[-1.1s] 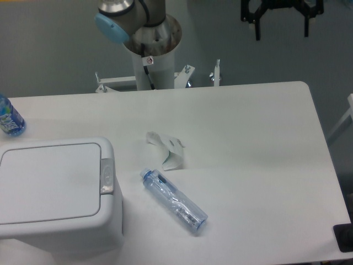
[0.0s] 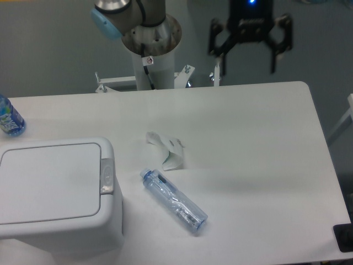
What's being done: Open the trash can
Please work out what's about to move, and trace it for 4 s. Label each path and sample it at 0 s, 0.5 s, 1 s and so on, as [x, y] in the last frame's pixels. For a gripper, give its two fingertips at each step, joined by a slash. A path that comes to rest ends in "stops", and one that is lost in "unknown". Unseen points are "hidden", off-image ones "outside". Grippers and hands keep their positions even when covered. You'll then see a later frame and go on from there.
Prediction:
white trash can lid: [50, 183] [50, 183] [50, 183] [50, 183] [50, 183] [50, 183] [50, 183] [31, 181] [13, 179]
gripper: [276, 74]/[230, 76] [216, 137]/[170, 143] [175, 166]/[131, 169] [157, 178]/[114, 181] [151, 182]/[108, 185] [151, 186]/[108, 188] [151, 187]/[109, 190] [151, 188]/[110, 191] [194, 173]/[146, 177]

